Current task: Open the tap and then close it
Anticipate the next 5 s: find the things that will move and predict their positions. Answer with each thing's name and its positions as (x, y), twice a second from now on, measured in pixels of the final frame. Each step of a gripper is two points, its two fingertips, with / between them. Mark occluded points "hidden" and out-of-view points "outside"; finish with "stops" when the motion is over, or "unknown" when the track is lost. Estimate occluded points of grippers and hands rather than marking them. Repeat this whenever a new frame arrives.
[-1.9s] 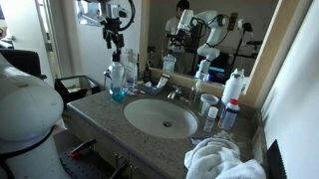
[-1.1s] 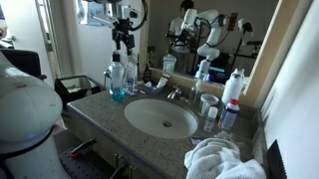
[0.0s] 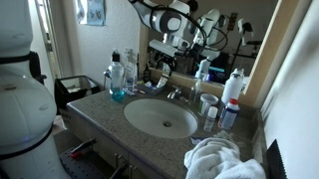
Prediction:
gripper: (170, 75)/(158, 69) (176, 86)/(164, 79) (177, 88)/(166, 82) (181, 89)/(169, 83) (181, 88)/(172, 85) (179, 88)/(176, 87) stops

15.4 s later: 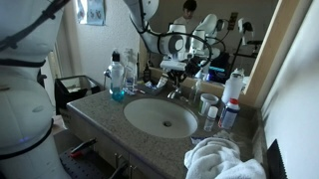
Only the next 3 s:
gripper: (179, 87)/(176, 87) (180, 88)/(175, 87) (184, 88)/(173, 86) (187, 83)/(174, 81) (192, 72)/(178, 70) (194, 66)/(179, 64) (193, 69)/(178, 66)

